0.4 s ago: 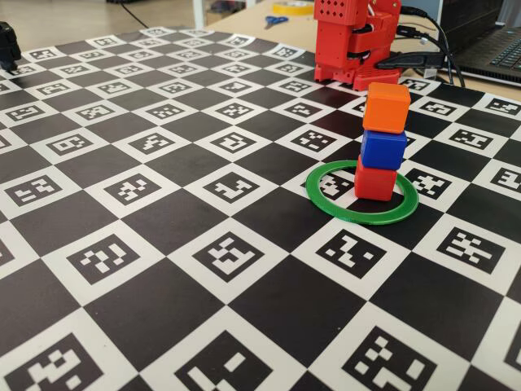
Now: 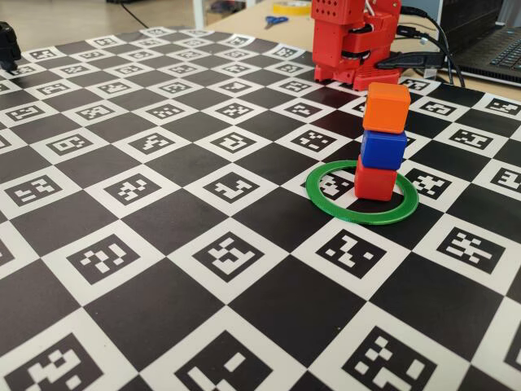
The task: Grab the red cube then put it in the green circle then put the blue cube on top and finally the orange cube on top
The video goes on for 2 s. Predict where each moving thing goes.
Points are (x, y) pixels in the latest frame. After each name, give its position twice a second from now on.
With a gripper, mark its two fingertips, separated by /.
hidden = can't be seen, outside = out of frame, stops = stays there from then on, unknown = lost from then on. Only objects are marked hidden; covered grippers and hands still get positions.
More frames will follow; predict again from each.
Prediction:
red robot gripper: outside (242, 65)/(238, 63) (270, 96)/(265, 94) (280, 97)/(276, 96) (282, 98)/(278, 96)

